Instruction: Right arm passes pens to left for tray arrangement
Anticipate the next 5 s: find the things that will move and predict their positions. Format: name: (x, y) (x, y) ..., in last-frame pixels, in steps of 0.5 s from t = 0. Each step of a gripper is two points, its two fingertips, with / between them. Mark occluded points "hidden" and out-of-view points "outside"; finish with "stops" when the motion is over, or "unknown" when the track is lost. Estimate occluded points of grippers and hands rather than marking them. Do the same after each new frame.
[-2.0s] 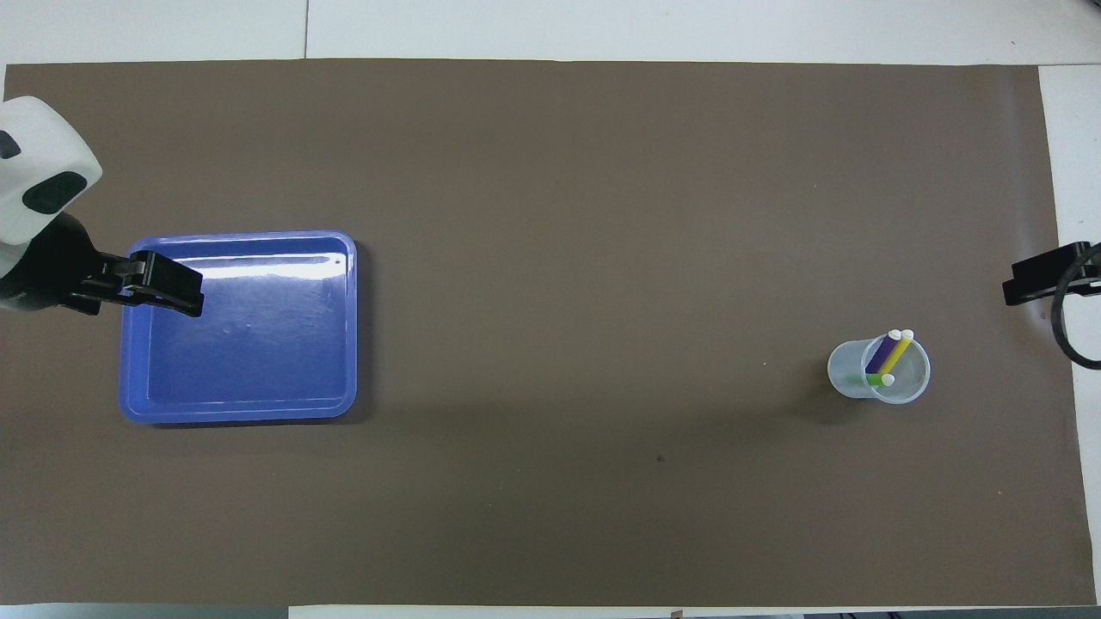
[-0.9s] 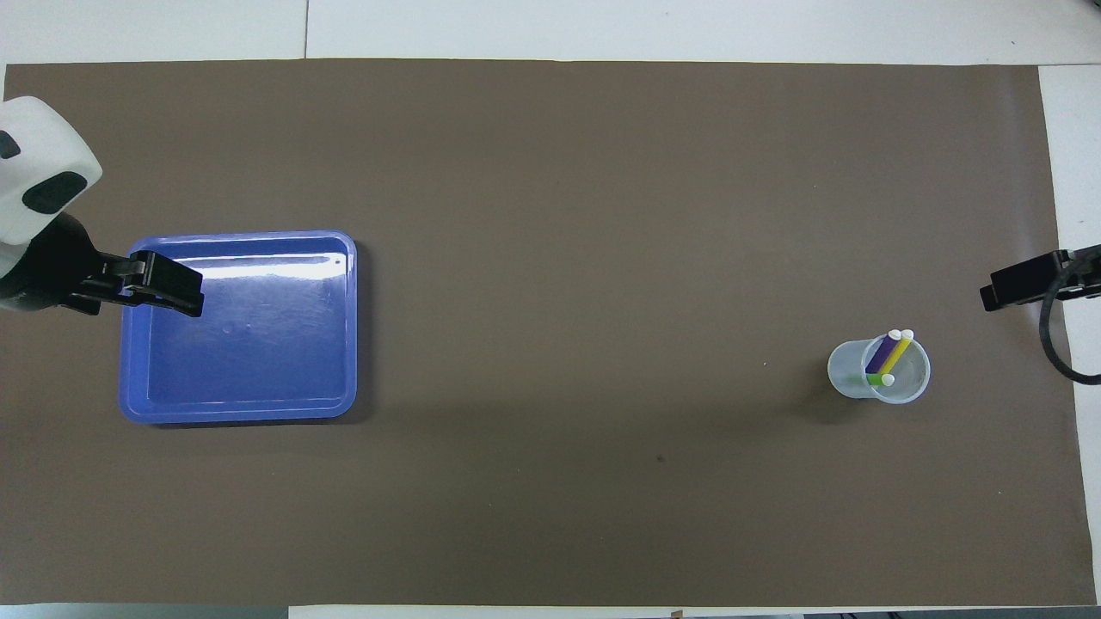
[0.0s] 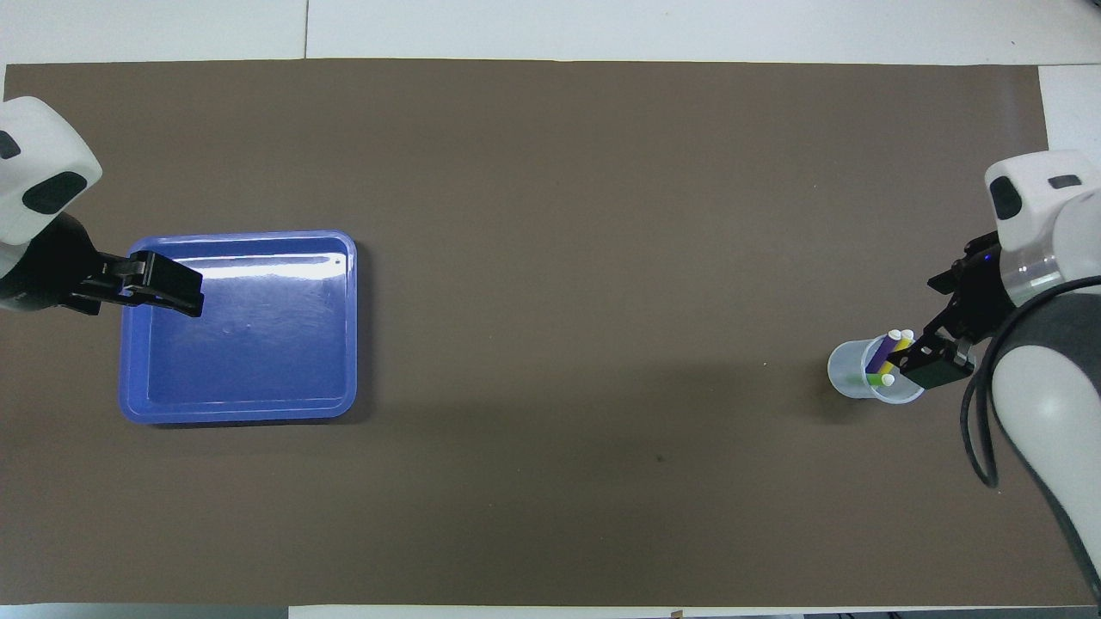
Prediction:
green pen: (872, 380) (872, 380) (872, 380) (872, 380) (871, 380) (868, 380) (863, 376) (843, 349) (736, 307) (558, 296) (473, 322)
purple pen: (879, 356) (879, 356) (879, 356) (879, 356) (879, 356) (879, 356) (870, 367) (861, 377) stops
yellow pen: (891, 359) (891, 359) (891, 359) (891, 359) (891, 359) (891, 359) (882, 369) (872, 378) (870, 378) hidden (870, 378)
clear plastic cup: (879, 370) (879, 370) (879, 370) (879, 370) (879, 370) (879, 370) (868, 378) (860, 386) stops
robot's left gripper: (190, 303)/(94, 303) (190, 303)/(94, 303) (190, 303)/(94, 303) (190, 303)/(94, 303) (190, 303)/(94, 303) (190, 303)/(94, 303) (190, 303)/(94, 303) (190, 303)/(94, 303) (200, 302)/(105, 314) (243, 256)/(191, 332) (308, 237)/(295, 321)
robot's right gripper: (934, 290)/(898, 360) (919, 332)/(898, 399) (913, 363)/(880, 395) (905, 372)/(876, 396) (899, 376)/(876, 394) (897, 372)/(874, 388) (885, 374)/(874, 380) (925, 331)/(913, 339) (772, 300)/(757, 300) (581, 298)/(570, 288) (508, 343)/(498, 331)

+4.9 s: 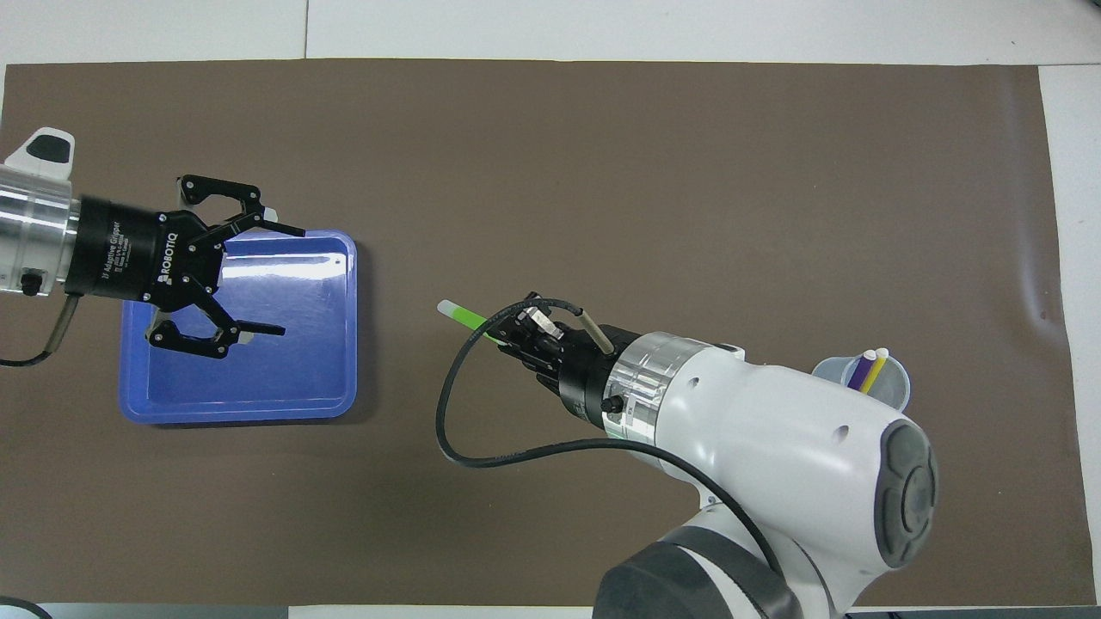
green pen: (473, 322) (474, 322) (475, 323) (477, 324) (478, 325) (478, 325) (479, 325) (475, 321) (449, 312) (349, 337) (294, 334)
robot's left gripper: (296, 234)/(277, 323) (354, 248)/(343, 336) (428, 256)/(419, 343) (470, 279)/(459, 360) (474, 291)/(467, 350) (485, 300)/(480, 343) (482, 309)/(479, 331) (481, 311)/(479, 327) (456, 294)/(455, 311) (333, 311)/(326, 322) (275, 312)/(263, 317)
robot's right gripper: (509, 341)/(500, 330) (510, 343)/(501, 331) (512, 345)/(504, 333) (514, 347)/(505, 335) (514, 347)/(506, 336) (515, 348)/(506, 337) (516, 348)/(507, 336) (523, 345)/(511, 329) (586, 392)/(532, 337) (757, 358)/(685, 352) (885, 324)/(841, 383)

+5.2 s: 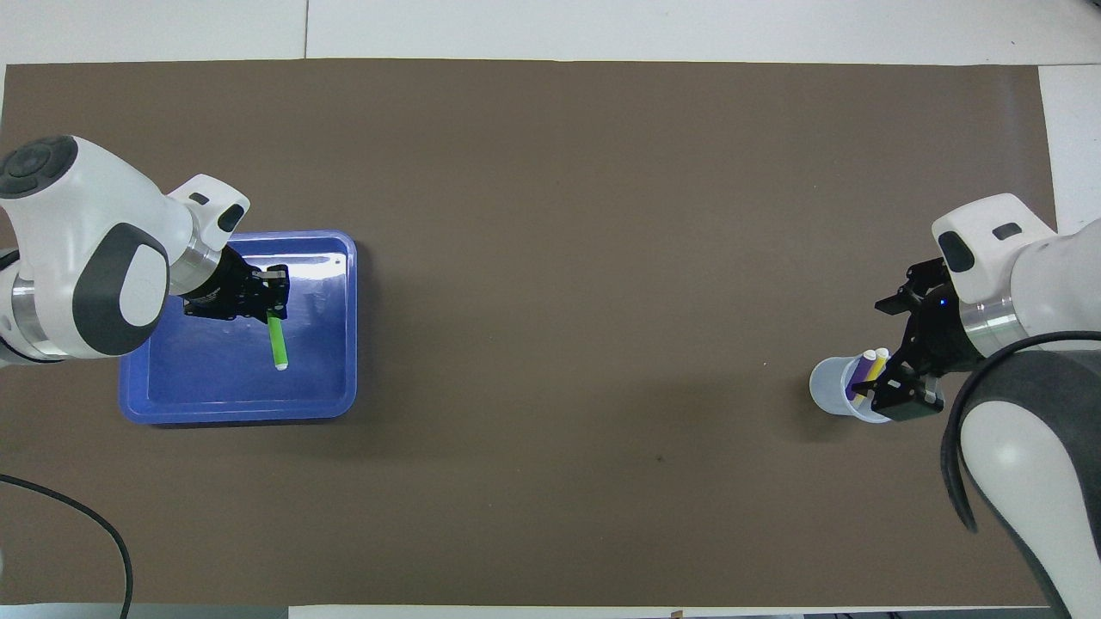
green pen: (277, 334) (310, 327) (303, 325) (305, 323) (308, 322) (308, 322) (308, 322) (308, 322) (308, 322) (308, 322) hidden
purple pen: (858, 377) (858, 377) (858, 377) (858, 377) (858, 377) (858, 377) (859, 376) (870, 375) (894, 383) (772, 335) (583, 306)
robot's left gripper: (279, 310)/(267, 314) (317, 312)/(306, 314) (308, 311)/(297, 313) (316, 309)/(286, 314) (323, 303)/(262, 313) (282, 302)/(212, 317) (254, 316)/(177, 340) (284, 314)/(207, 345) (283, 291)/(211, 331) (350, 302)/(287, 365) (407, 275)/(373, 372)
robot's right gripper: (884, 312)/(860, 387) (877, 298)/(892, 371) (862, 313)/(874, 364) (870, 337)/(879, 380) (867, 347)/(874, 380) (868, 353)/(872, 374) (871, 356)/(875, 372) (897, 358)/(898, 372) (937, 366)/(932, 379) (825, 323)/(815, 327) (616, 308)/(604, 301)

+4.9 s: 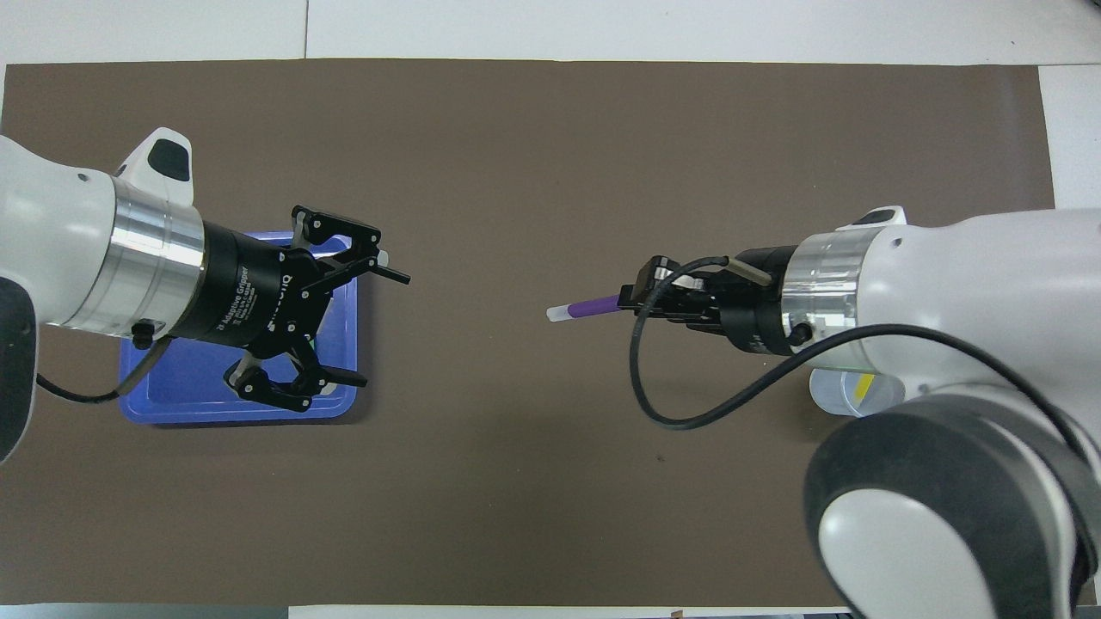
purple pen: (595, 306) (488, 304) (465, 334) (465, 339) (461, 342) (461, 344) (461, 346) (459, 347) (399, 307) (309, 330) (256, 342)
robot's left gripper: (400, 277)/(362, 372) (443, 276)/(432, 376) (430, 271)/(432, 365) (439, 281)/(443, 370) (453, 295)/(457, 381) (465, 310)/(467, 371) (472, 327)/(474, 357) (473, 333)/(474, 350) (403, 292)/(405, 308) (307, 310)/(303, 324) (253, 327)/(244, 336)
robot's right gripper: (632, 307)/(619, 301) (531, 318)/(521, 307) (508, 348)/(497, 337) (508, 351)/(497, 341) (504, 356)/(494, 346) (505, 357)/(494, 347) (506, 359)/(495, 349) (508, 356)/(497, 346) (553, 398)/(502, 355) (725, 374)/(647, 365) (903, 344)/(829, 357)

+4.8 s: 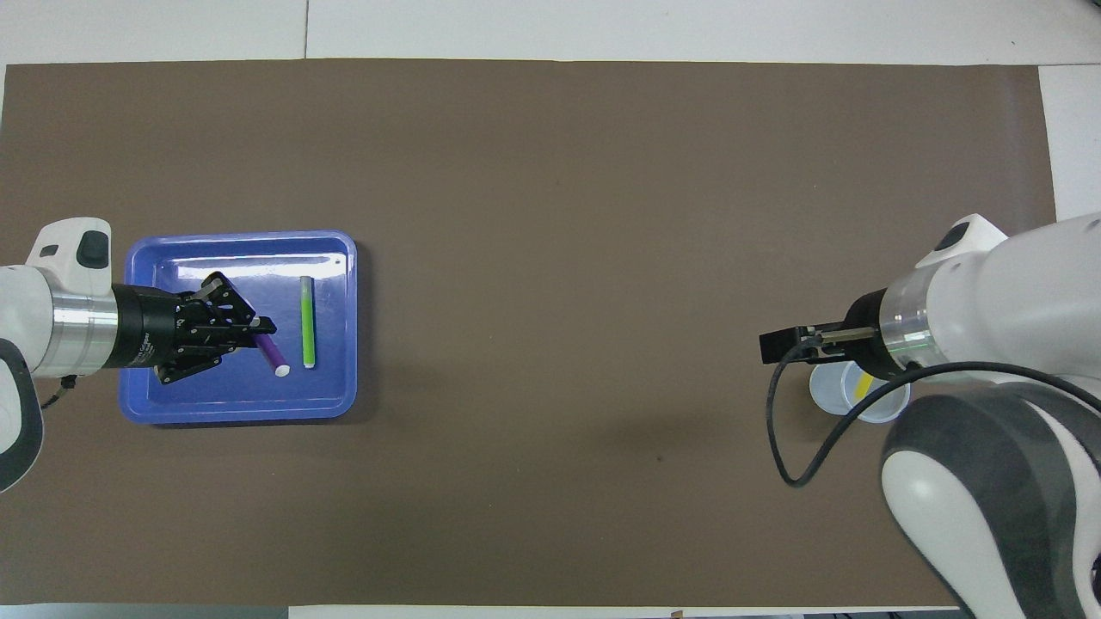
purple pen: (267, 346) (237, 336) (227, 327) (244, 320) (250, 321) (258, 322) (260, 322) (260, 322) (260, 322) hidden hidden
yellow pen: (867, 378) (867, 378) (867, 378) (867, 378) (867, 378) (867, 378) (867, 378) (879, 378) (885, 368) (777, 345) (570, 322)
robot's left gripper: (266, 324)/(259, 334) (238, 329)/(228, 335) (230, 324)/(219, 326) (253, 318)/(242, 320) (256, 318)/(233, 321) (265, 309)/(207, 319) (260, 287)/(195, 300) (317, 290)/(245, 328) (369, 323)/(294, 371) (389, 323)/(321, 383) (400, 301)/(349, 381)
robot's right gripper: (845, 348)/(767, 353) (928, 347)/(868, 360) (923, 355)/(877, 365) (911, 359)/(878, 367) (901, 346)/(868, 354) (898, 347)/(866, 354) (891, 350)/(862, 356) (883, 354)/(872, 356) (940, 329)/(927, 333) (810, 302)/(796, 304) (612, 292)/(599, 285)

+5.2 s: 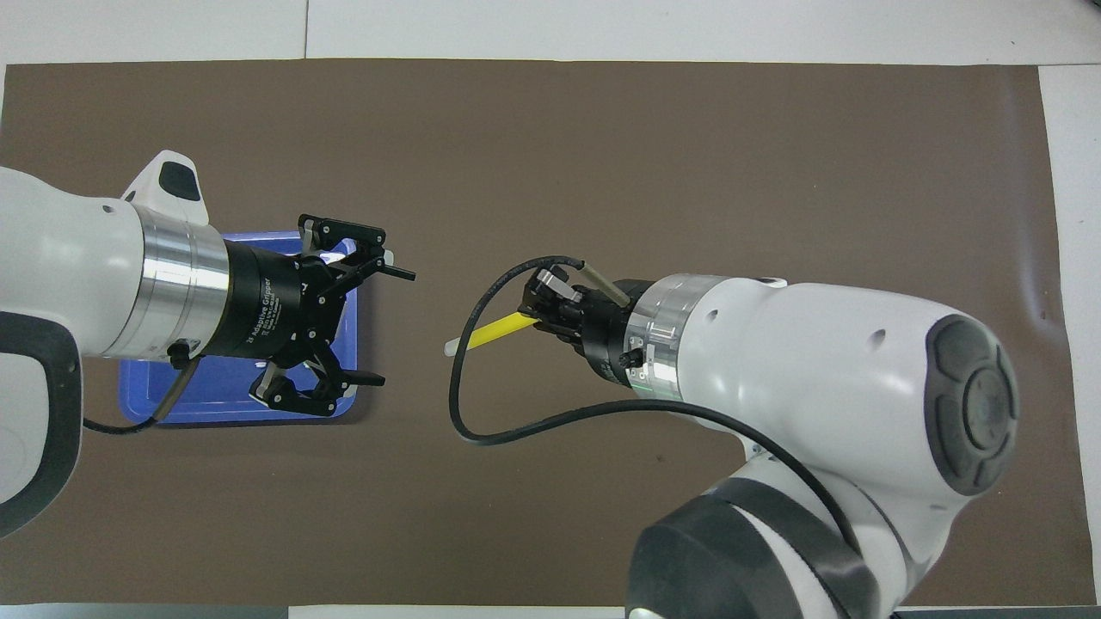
yellow pen: (494, 330) (436, 361) (437, 366) (438, 366) (439, 367) (441, 366) (442, 362) (441, 360) (423, 345) (329, 344) (219, 347)
robot's left gripper: (403, 277)/(375, 372) (395, 277)/(401, 373) (406, 322)/(416, 415) (426, 319)/(441, 408) (437, 332)/(446, 395) (439, 341)/(445, 383) (442, 352)/(444, 368) (441, 350)/(443, 366) (425, 338)/(427, 354) (337, 324)/(335, 339) (212, 334)/(203, 341)
robot's right gripper: (544, 318)/(532, 309) (485, 351)/(474, 341) (490, 359)/(479, 350) (490, 360)/(479, 350) (491, 361)/(481, 351) (493, 360)/(482, 351) (494, 357)/(484, 347) (495, 357)/(483, 345) (527, 370)/(478, 322) (680, 328)/(616, 289) (927, 317)/(846, 301)

